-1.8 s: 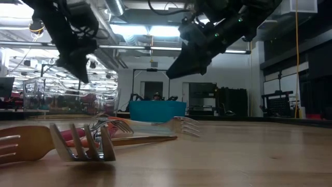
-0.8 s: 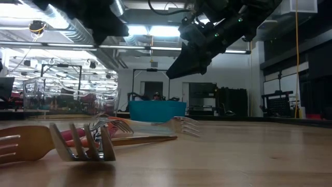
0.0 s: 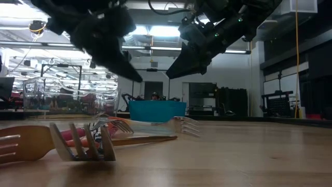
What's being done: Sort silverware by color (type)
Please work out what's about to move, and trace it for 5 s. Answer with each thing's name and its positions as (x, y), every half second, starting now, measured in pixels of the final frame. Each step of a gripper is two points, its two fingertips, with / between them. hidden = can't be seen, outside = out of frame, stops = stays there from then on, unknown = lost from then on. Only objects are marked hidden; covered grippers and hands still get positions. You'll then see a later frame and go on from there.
orange-handled fork: (153, 125) (153, 125) (153, 125) (153, 125) (153, 125) (155, 124) (160, 119) (172, 94) (175, 55) (176, 42) (175, 36)
robot's left gripper: (141, 82)/(138, 79) (120, 117)/(114, 119) (114, 120)/(108, 123) (115, 121)/(110, 123) (114, 121)/(109, 123) (115, 126)/(110, 129) (113, 128)/(113, 128) (144, 104)/(144, 104) (158, 73)/(158, 73) (163, 59)/(163, 59) (163, 56)/(163, 56)
robot's right gripper: (167, 74)/(169, 77) (167, 74)/(169, 77) (167, 74)/(169, 77) (167, 74)/(169, 77) (167, 74)/(169, 77) (167, 74)/(169, 77) (173, 71)/(175, 74) (208, 53)/(209, 56) (217, 50)/(220, 54) (198, 35)/(200, 41) (183, 29)/(185, 36)

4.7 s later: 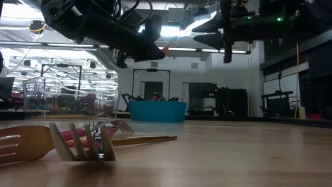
orange-handled fork: (175, 36) (174, 36) (174, 37) (174, 37) (173, 37) (171, 37) (170, 37) (170, 38) (170, 43) (174, 49) (177, 55)
robot's left gripper: (164, 56)/(164, 56) (162, 56)/(163, 56) (162, 56)/(163, 56) (162, 56)/(163, 56) (162, 56)/(163, 56) (162, 56)/(163, 56) (163, 56)/(163, 56) (163, 57)/(165, 55) (160, 64)/(163, 63) (163, 75)/(165, 73) (162, 79)/(165, 77)
robot's right gripper: (192, 31)/(194, 38) (183, 30)/(185, 36) (177, 29)/(180, 34) (168, 33)/(172, 38) (169, 33)/(173, 37) (170, 34)/(170, 34) (169, 33)/(169, 33) (169, 34)/(169, 34) (163, 44)/(163, 44) (171, 50)/(171, 50) (175, 56)/(175, 56)

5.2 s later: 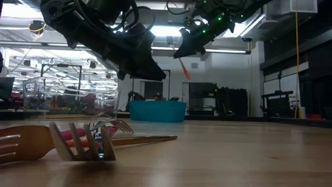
orange-handled fork: (178, 57) (167, 71) (164, 90) (163, 93) hidden hidden hidden hidden hidden hidden hidden
robot's left gripper: (162, 79)/(165, 77) (157, 74)/(160, 73) (140, 84)/(141, 84) (140, 84)/(141, 84) (140, 84)/(141, 84) (139, 85)/(141, 84) (139, 85)/(140, 85) (140, 81)/(141, 81) (147, 54)/(148, 52) (132, 33)/(134, 26) (100, 27)/(103, 18)
robot's right gripper: (175, 56)/(175, 56) (163, 62)/(163, 62) (160, 90)/(160, 90) (163, 98)/(163, 98) (161, 98)/(161, 98) (161, 107)/(161, 107) (162, 108)/(163, 107) (169, 91)/(169, 91) (176, 70)/(176, 70) (198, 33)/(198, 35) (230, 26)/(229, 27)

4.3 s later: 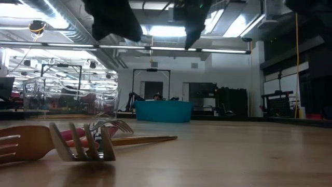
robot's left gripper: (139, 40)/(141, 36) (116, 28)/(118, 20) (71, 31)/(74, 21) (68, 60)/(73, 52) (66, 114)/(72, 109) (68, 125)/(73, 121) (74, 124)/(79, 120) (76, 125)/(88, 116) (69, 140)/(80, 132) (72, 145)/(84, 138) (74, 146)/(80, 143)
robot's right gripper: (186, 48)/(186, 49) (218, 22)/(218, 24) (241, 43)/(241, 45) (237, 56)/(236, 57) (234, 54)/(233, 56) stops

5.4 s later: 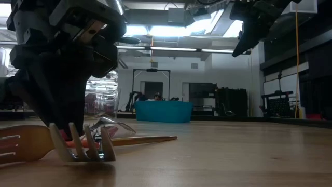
pink-handled fork: (73, 133) (73, 122) (94, 103) (140, 79) (164, 69) (171, 66) (178, 62) (179, 62) (181, 61) (182, 63) (182, 63)
robot's left gripper: (71, 147)/(75, 146) (83, 134)/(87, 132) (110, 104)/(114, 101) (162, 79)/(164, 75) (175, 71)/(177, 66) (176, 71)/(178, 66) (184, 66)/(186, 61) (188, 63)/(190, 58) (188, 63)/(190, 59) (188, 66)/(190, 62) (188, 67)/(190, 63)
robot's right gripper: (234, 54)/(233, 56) (234, 54)/(233, 56) (234, 54)/(233, 56) (234, 46)/(233, 48) (222, 26)/(220, 29) (210, 11)/(202, 25) (208, 19)/(196, 26) (198, 48)/(186, 48) (197, 72)/(184, 70) (195, 68)/(182, 66) (193, 70)/(185, 68)

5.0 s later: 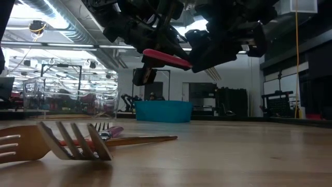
pink-handled fork: (182, 63) (182, 64) (182, 63) (186, 65) (199, 64) (239, 49) hidden hidden hidden hidden hidden
robot's left gripper: (188, 67)/(190, 63) (188, 67)/(190, 63) (188, 67)/(190, 63) (186, 69)/(192, 57) (185, 71)/(190, 59) (185, 76)/(190, 66) (187, 76)/(192, 66) (188, 71)/(196, 60) stops
robot's right gripper: (193, 70)/(185, 68) (190, 70)/(188, 70) (189, 70)/(189, 70) (190, 71)/(190, 71) (204, 76)/(203, 76) (243, 58)/(242, 58) outside outside outside outside outside

